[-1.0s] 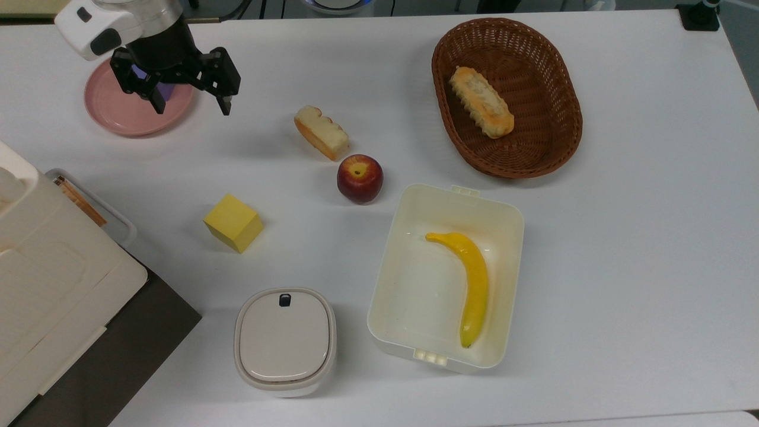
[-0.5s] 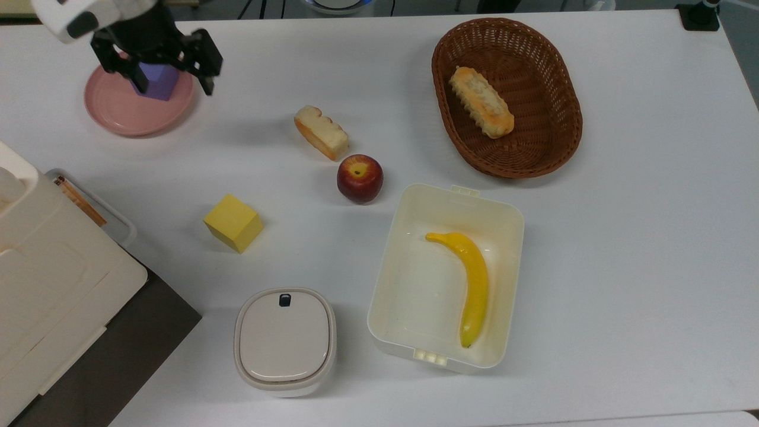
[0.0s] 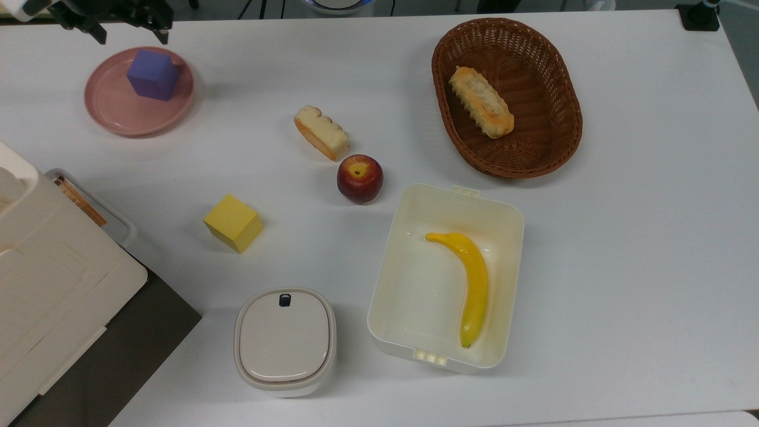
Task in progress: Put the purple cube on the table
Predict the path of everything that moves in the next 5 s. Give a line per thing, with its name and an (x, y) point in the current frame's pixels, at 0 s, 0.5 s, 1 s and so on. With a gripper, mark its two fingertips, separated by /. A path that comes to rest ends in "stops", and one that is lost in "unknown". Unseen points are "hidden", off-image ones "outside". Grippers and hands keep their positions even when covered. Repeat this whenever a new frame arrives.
purple cube: (154, 75) (154, 75) (155, 76) (153, 78) (152, 81) (155, 84) (156, 84) (156, 85) (154, 81) (179, 89) (222, 148)
gripper: (105, 39)/(162, 39) (106, 43)/(157, 42) (126, 64)/(173, 61) (136, 67)/(169, 65) (136, 63)/(138, 63) (132, 60)/(158, 58) (126, 67)/(175, 63) (133, 81)/(173, 77) (137, 79)/(163, 77) (160, 78)/(186, 76) (201, 131)/(240, 132)

